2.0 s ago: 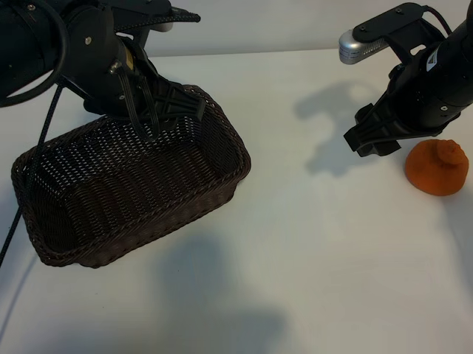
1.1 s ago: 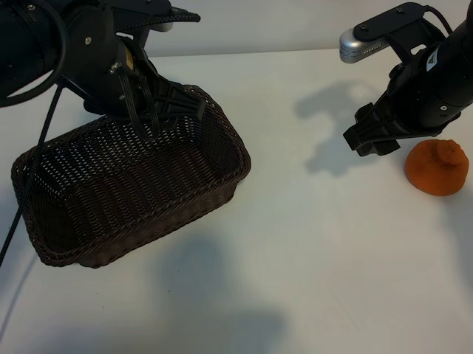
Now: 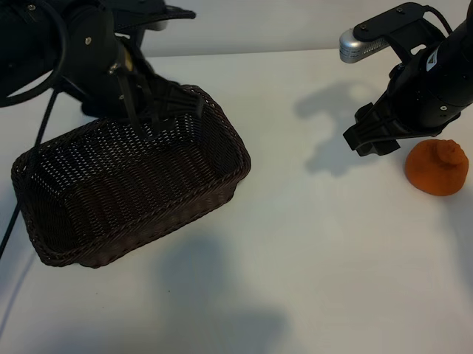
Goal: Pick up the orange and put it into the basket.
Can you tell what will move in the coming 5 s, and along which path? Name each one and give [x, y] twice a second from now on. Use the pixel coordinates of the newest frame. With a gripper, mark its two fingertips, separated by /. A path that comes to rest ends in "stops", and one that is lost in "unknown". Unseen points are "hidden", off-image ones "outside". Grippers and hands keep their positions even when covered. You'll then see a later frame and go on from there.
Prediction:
robot's left gripper: [131, 112]/[172, 120] [34, 130]/[84, 129] outside/[2, 180] outside/[2, 193] outside outside outside/[28, 204] outside/[29, 204] outside/[31, 202] [3, 223]/[43, 202] [7, 220]/[47, 202]

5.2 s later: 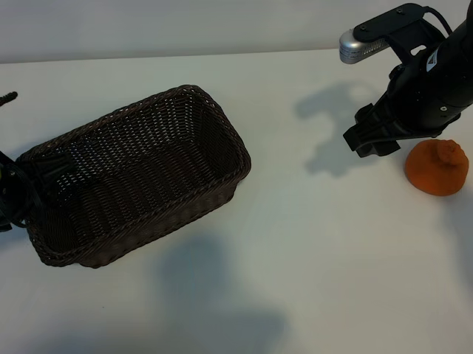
dark brown wicker basket: [132, 176] [132, 176] [132, 176] [133, 175] [135, 173] [138, 172] [140, 169] [142, 166] [159, 154] [194, 135] [228, 122]
robot's left gripper: [7, 220]/[47, 201] [5, 214]/[44, 195] [5, 233]/[41, 213] [14, 225]/[49, 206] [39, 230]/[72, 213] [44, 228]/[69, 215] [54, 219]/[64, 213] [50, 199]/[59, 195] [66, 188]/[75, 184] [88, 139]/[97, 136] [136, 131]/[144, 128]
robot's right gripper: [363, 148]/[398, 131] [364, 150]/[399, 133] [365, 152]/[401, 135] [365, 153]/[400, 135] [358, 158]/[393, 139] [355, 158]/[391, 140] stops

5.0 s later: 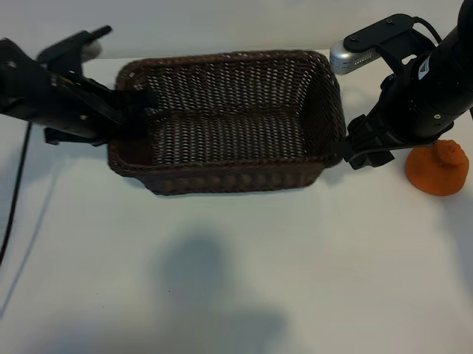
dark brown wicker basket: [228, 122] [243, 141] [246, 144] stops
robot's left gripper: [136, 131]/[144, 128] [159, 147]/[167, 145] [162, 149]/[169, 147] [153, 156]/[183, 148] [135, 139]/[172, 132] [69, 113]/[111, 111] outside outside outside outside outside

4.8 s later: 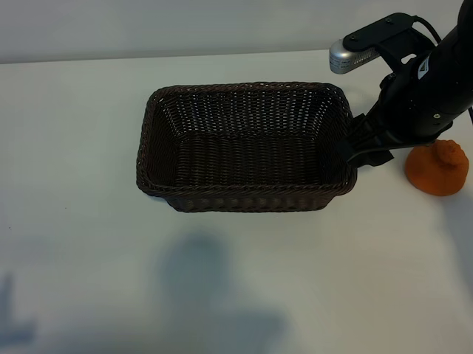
orange: [437, 167] [437, 167] [437, 167] [437, 167] [437, 167] [436, 167] [437, 168] [450, 152] [435, 128] [379, 119] [329, 122]
robot's right gripper: [355, 159]/[390, 141] [355, 159]/[390, 141] [358, 154]/[393, 137] [403, 116]/[443, 106] [444, 125]/outside [430, 151]/[467, 147] [444, 159]/[450, 159] [456, 144]/[460, 144] outside [409, 69]/[414, 68] [318, 102]/[323, 100]

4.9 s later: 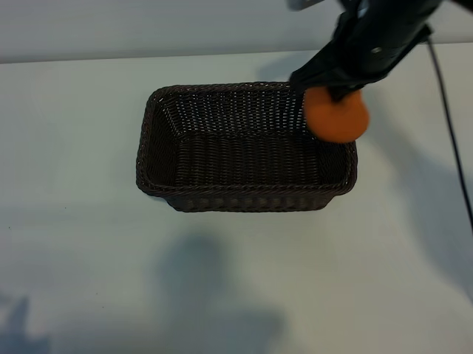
orange: [336, 113] [304, 149] [296, 160] stops
robot's right gripper: [333, 92]/[338, 90] [292, 134]/[296, 132] [289, 154]/[293, 152] [280, 160]/[308, 145] [276, 115]/[308, 99] [407, 59]/[445, 51] outside outside outside outside outside

